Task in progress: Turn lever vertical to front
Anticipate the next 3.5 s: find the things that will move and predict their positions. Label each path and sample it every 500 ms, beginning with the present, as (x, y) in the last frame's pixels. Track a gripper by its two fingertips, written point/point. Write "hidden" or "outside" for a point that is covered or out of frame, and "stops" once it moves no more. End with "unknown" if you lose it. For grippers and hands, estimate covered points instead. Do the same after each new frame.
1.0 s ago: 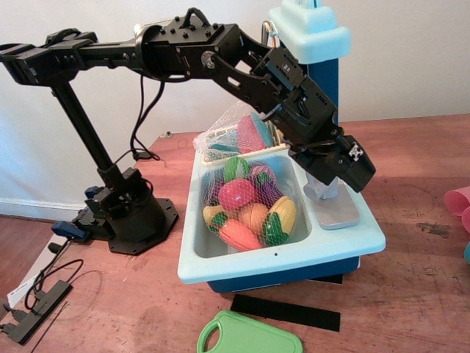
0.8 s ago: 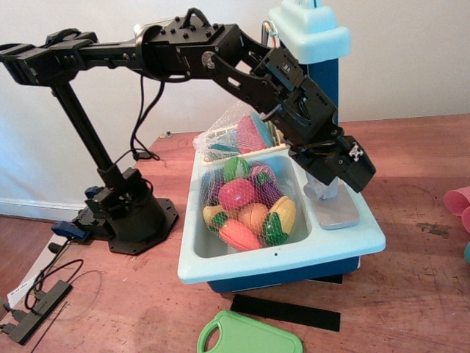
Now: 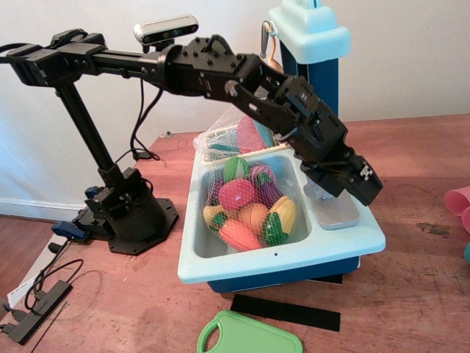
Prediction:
grey faucet lever: (310, 177) (306, 179) (306, 180) (305, 182) stops
black robot gripper: (374, 197)/(339, 191) (358, 188)/(327, 186) (339, 175)/(311, 177) (331, 174)/(307, 176) (324, 172)/(302, 176) (300, 178)/(279, 177) (292, 176)/(274, 175) (292, 176)/(274, 175)

